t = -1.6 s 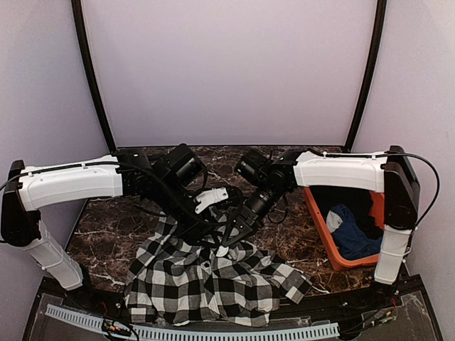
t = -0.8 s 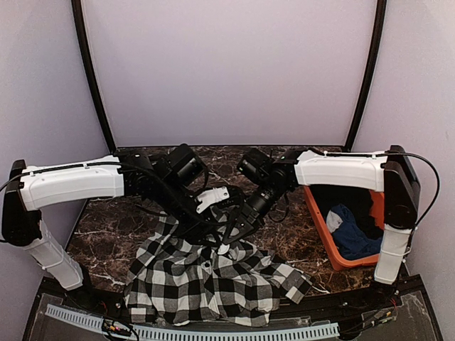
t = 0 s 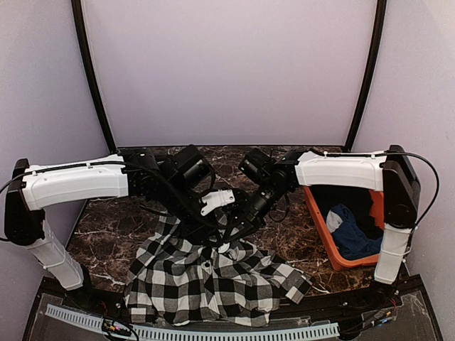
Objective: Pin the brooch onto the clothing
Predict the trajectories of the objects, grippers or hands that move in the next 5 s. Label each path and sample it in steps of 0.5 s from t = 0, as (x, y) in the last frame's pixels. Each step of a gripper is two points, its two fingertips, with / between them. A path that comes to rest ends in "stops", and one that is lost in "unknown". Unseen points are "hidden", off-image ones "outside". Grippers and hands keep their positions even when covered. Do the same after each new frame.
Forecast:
black and white checked shirt: (210, 271) (210, 271) (210, 271) (210, 271) (210, 269) (210, 269) (209, 268) (209, 267) (209, 267) (209, 267) (209, 261)
round brooch with white back: (224, 247) (224, 247) (224, 247) (223, 245) (223, 241) (224, 240) (229, 234) (230, 231) (230, 231) (229, 231) (231, 222)
robot's left gripper: (216, 229)/(220, 245) (217, 229)/(220, 246) (216, 229)/(220, 245) (214, 228)/(217, 243) (202, 219)/(208, 243) (187, 225)/(194, 246) (175, 234)/(180, 244) (153, 211)/(169, 235) (158, 198)/(179, 211) (171, 201)/(190, 209) (178, 211)/(179, 211)
robot's right gripper: (224, 241)/(225, 242) (225, 242)/(225, 242) (225, 241)/(225, 241) (224, 240)/(224, 240) (224, 237)/(224, 237) (225, 235)/(225, 236) (226, 228)/(227, 230) (228, 216)/(232, 219) (245, 221)/(254, 217) (237, 239)/(246, 235) (236, 240)/(237, 240)

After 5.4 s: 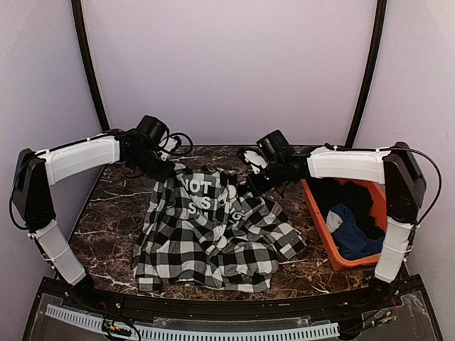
black and white checked shirt: (211, 232) (212, 217) (212, 202) (212, 203) (212, 203) (211, 211) (209, 227) stops
round brooch with white back: (231, 192) (215, 183) (200, 174) hidden hidden hidden hidden hidden hidden hidden hidden
robot's left gripper: (167, 175)/(168, 175) (149, 164)/(150, 164) (139, 156)/(157, 164) (151, 162)/(175, 172) (177, 224)/(197, 241) (182, 246)/(186, 252) (170, 263)/(171, 264) (168, 187)/(190, 197) (168, 170)/(186, 171) (173, 181)/(184, 179) (175, 183)/(176, 183)
robot's right gripper: (247, 188)/(247, 187) (259, 167)/(260, 167) (245, 155)/(256, 148) (247, 188)/(261, 178) (254, 227)/(267, 219) (260, 246)/(264, 243) (277, 273)/(283, 267) (241, 178)/(254, 173) (237, 159)/(254, 155) (238, 172)/(247, 171) (241, 174)/(241, 174)

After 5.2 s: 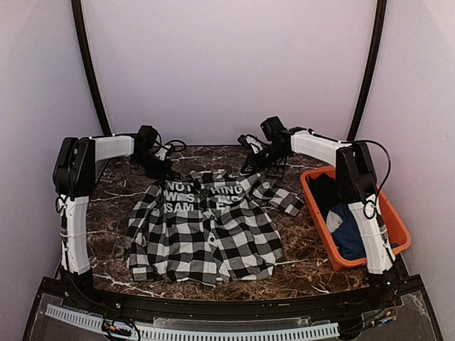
black and white checked shirt: (208, 225) (207, 208) (207, 203) (207, 202) (206, 201) (206, 198) (208, 209) (210, 219) (211, 222) (212, 225) (210, 221)
round brooch with white back: hidden (217, 203) hidden hidden hidden hidden hidden hidden hidden hidden (224, 216)
robot's left gripper: (172, 179)/(173, 179) (166, 157)/(170, 158) (160, 156)/(165, 156) (149, 158)/(155, 158) (136, 150)/(157, 149) (152, 146)/(175, 147) (139, 148)/(162, 148) (188, 135)/(206, 136) (201, 163)/(216, 168) (199, 168)/(214, 180) (184, 156)/(200, 170)
robot's right gripper: (242, 172)/(243, 172) (241, 146)/(242, 145) (235, 143)/(235, 143) (231, 129)/(244, 127) (232, 167)/(250, 160) (223, 222)/(238, 212) (219, 230)/(231, 222) (234, 258)/(245, 248) (234, 262)/(245, 252) (236, 266)/(248, 256) (239, 269)/(251, 258)

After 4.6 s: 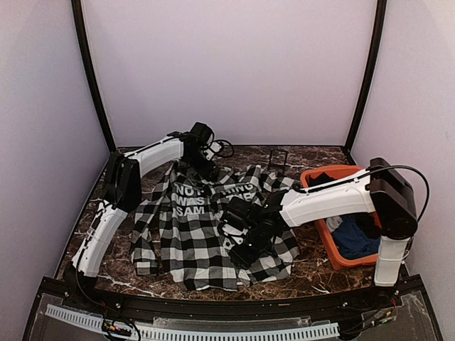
black and white checked shirt: (212, 225) (210, 220) (205, 222) (203, 221) stops
round brooch with white back: hidden (224, 216) (217, 220) (213, 219) (213, 217) (213, 217) (212, 217) (210, 216) stops
robot's left gripper: (198, 165)/(213, 178) (178, 154)/(194, 167) (158, 148)/(174, 161) (155, 145)/(173, 157) (141, 134)/(164, 138) (136, 169)/(157, 169) (144, 189)/(164, 194) (141, 180)/(159, 194) (141, 168)/(163, 180) (178, 158)/(195, 157) (197, 184)/(203, 182)
robot's right gripper: (237, 267)/(248, 256) (240, 269)/(252, 259) (240, 270)/(251, 261) (238, 275)/(252, 262) (229, 204)/(247, 195) (212, 163)/(219, 161) (218, 173)/(225, 172) (238, 166)/(244, 166) (233, 154)/(242, 154) (229, 175)/(239, 172) (235, 173)/(245, 171)

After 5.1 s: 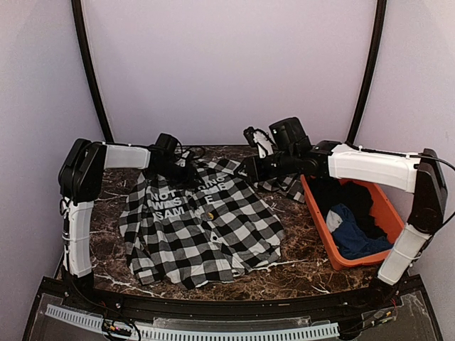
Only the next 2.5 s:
robot's left gripper: (197, 186)/(203, 184) (192, 193)/(197, 190) (192, 178)/(197, 175) (185, 189)/(191, 186) (178, 184)/(192, 177) (126, 167)/(149, 165)
robot's right gripper: (235, 174)/(245, 171) (234, 177)/(244, 174) (234, 176)/(244, 173) (235, 175)/(246, 172) (230, 180)/(252, 172) (271, 177)/(296, 166)

